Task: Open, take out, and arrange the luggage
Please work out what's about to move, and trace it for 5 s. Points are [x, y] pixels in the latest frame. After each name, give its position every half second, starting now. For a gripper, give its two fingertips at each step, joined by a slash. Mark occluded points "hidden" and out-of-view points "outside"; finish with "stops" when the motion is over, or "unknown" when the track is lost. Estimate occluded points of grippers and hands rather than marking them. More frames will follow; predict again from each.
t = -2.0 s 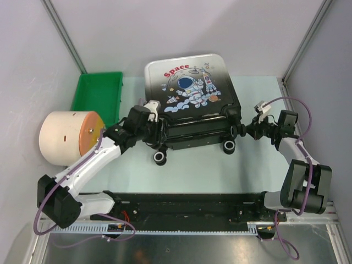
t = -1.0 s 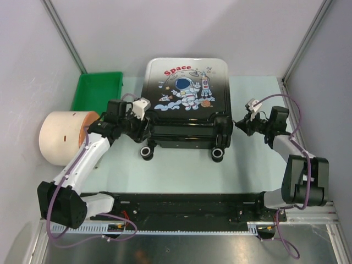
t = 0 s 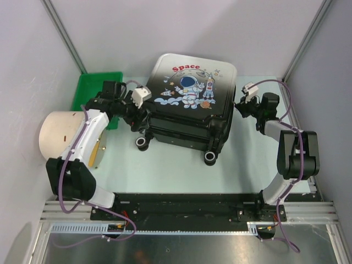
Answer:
space-print suitcase: [188, 104] [188, 104] [189, 106] [189, 111] [189, 112] [189, 112] [189, 112] [188, 112] [188, 110] stops
robot's left gripper: [139, 113]/[149, 125] [140, 75]/[152, 82] [156, 79]/[164, 83] [172, 70]/[183, 80] [161, 138]/[168, 158] [161, 148]/[168, 165] [169, 150]/[176, 167] [172, 153]/[176, 162] [157, 145]/[161, 153] [151, 139]/[154, 149] [150, 138]/[153, 148]
robot's right gripper: [235, 105]/[235, 105] [234, 107]/[234, 107] [233, 113]/[233, 113] [228, 138]/[228, 138] [221, 142]/[221, 142] [218, 143]/[219, 142] [221, 144]/[221, 144] [227, 141]/[227, 141] [248, 125]/[248, 125] [241, 114]/[241, 114] [234, 106]/[234, 106]

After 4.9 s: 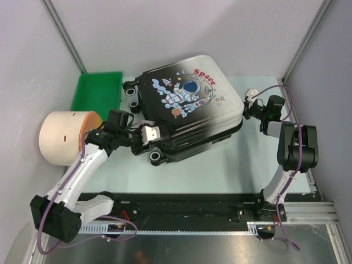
space-print suitcase: [188, 109] [186, 111] [184, 115] [191, 114] [194, 114] [194, 114] [194, 113] [194, 113] [194, 113] [195, 112] [193, 116]
robot's left gripper: [151, 139]/[153, 148] [132, 102]/[145, 113] [145, 101]/[155, 103] [164, 81]/[176, 88] [124, 103]/[140, 97] [130, 109]/[142, 98] [132, 105]/[142, 94] [135, 102]/[140, 95] [136, 100]/[142, 94] [137, 96]/[144, 91] [141, 91]/[148, 87]
robot's right gripper: [234, 106]/[234, 106] [233, 112]/[233, 112] [231, 138]/[231, 138] [224, 152]/[224, 152] [224, 152]/[224, 152] [223, 152]/[223, 152] [221, 151]/[221, 151] [224, 149]/[224, 149] [244, 126]/[244, 126] [251, 105]/[251, 105] [250, 112]/[250, 112]

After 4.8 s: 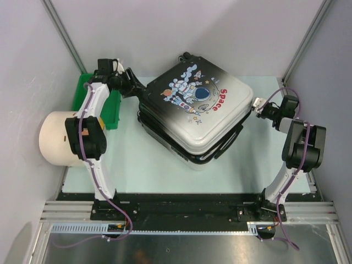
space-print suitcase: [195, 112] [188, 124] [188, 122] [190, 118] [192, 117] [193, 118] [193, 118] [193, 118] [193, 117] [196, 114] [197, 111]
robot's left gripper: [139, 93]/[146, 88] [142, 87]/[149, 84] [145, 86]/[152, 84] [142, 86]/[150, 83] [136, 91]/[147, 86] [129, 98]/[141, 94] [132, 134]/[141, 126] [132, 134]/[143, 125] [136, 135]/[148, 127] [143, 128]/[156, 121] [154, 108]/[168, 102]
robot's right gripper: [249, 105]/[249, 105] [240, 144]/[240, 144] [234, 139]/[234, 139] [236, 118]/[236, 118] [259, 99]/[274, 90] [236, 118]/[248, 102] [220, 144]/[229, 127] [215, 147]/[223, 129] [215, 146]/[223, 128] [214, 142]/[224, 123] [205, 130]/[217, 107]

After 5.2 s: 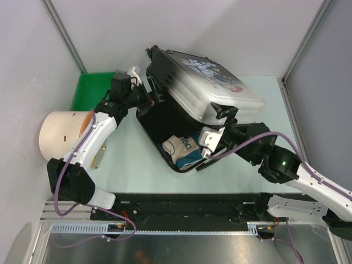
space-print suitcase: [198, 109] [199, 108] [199, 108] [208, 98] [236, 91] [262, 85] [269, 84] [272, 85] stops
rolled blue garment: hidden [222, 129] [222, 129] [222, 129] [236, 121] [252, 121] [257, 120] stops
robot's left gripper: [156, 103]/[169, 96] [158, 99]/[171, 93] [154, 113]/[167, 106] [149, 151]/[161, 142] [175, 140]/[180, 138] [193, 120]/[197, 119] [195, 116]/[199, 116] [195, 115]/[200, 115] [195, 113]/[205, 113] [194, 112]/[207, 112] [184, 101]/[198, 102]
robot's right gripper: [200, 127]/[210, 104] [187, 124]/[187, 110] [200, 91]/[200, 90] [237, 64]/[239, 62] [293, 50]/[295, 49] [343, 58]/[346, 56] [341, 57]/[343, 56] outside [351, 74]/outside [347, 82]/outside [334, 92]/outside

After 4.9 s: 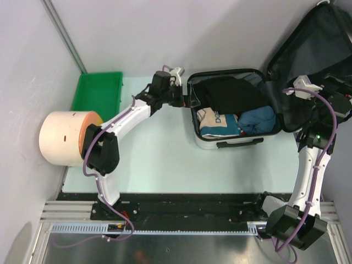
green plastic tray: [96, 101] [96, 101] [96, 101] [98, 101] [124, 103] [157, 115] [165, 118] stops
rolled blue garment: [257, 120] [257, 120] [257, 120] [257, 120] [257, 120] [257, 120] [257, 120] [257, 121] [256, 117] [243, 92] [219, 103]
robot's left gripper: [186, 102]/[199, 102] [148, 87]/[162, 87] [121, 100]/[138, 101] [118, 106]/[126, 105] [147, 109]/[147, 109] [186, 125]/[186, 125] [167, 112]/[182, 107] [162, 96]/[175, 97] [152, 73]/[165, 77] [152, 52]/[164, 60] [145, 69]/[158, 73]
robot's right gripper: [335, 92]/outside [296, 89]/[318, 73] [248, 109]/[266, 93] [249, 116]/[267, 101] [249, 118]/[266, 103] [256, 118]/[274, 106] [258, 122]/[274, 109] [259, 127]/[270, 116] [264, 120]/[264, 120] [250, 82]/[250, 82] [222, 94]/[222, 93]

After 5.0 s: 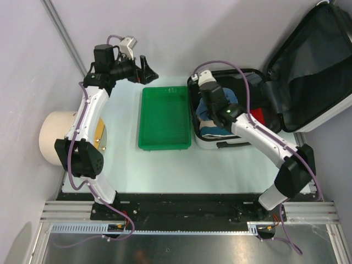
rolled blue garment: [217, 104] [207, 112] [207, 113] [202, 110] [178, 90] [166, 90] [166, 99] stops
robot's left gripper: [145, 71]/[158, 75] [148, 75]/[159, 80] [152, 89]/[162, 93] [150, 94]/[159, 98] [134, 90]/[144, 93] [130, 93]/[140, 96] [130, 96]/[140, 98] [138, 92]/[148, 95] [144, 93]/[154, 96] stops
robot's right gripper: [218, 95]/[220, 95] [216, 95]/[226, 76] [214, 117]/[209, 98] [208, 112]/[207, 111] [186, 83]/[186, 83] [168, 87]/[168, 87] [165, 95]/[171, 82] [213, 83]/[223, 71] [233, 120]/[239, 106] [231, 112]/[236, 95] [228, 117]/[229, 100]

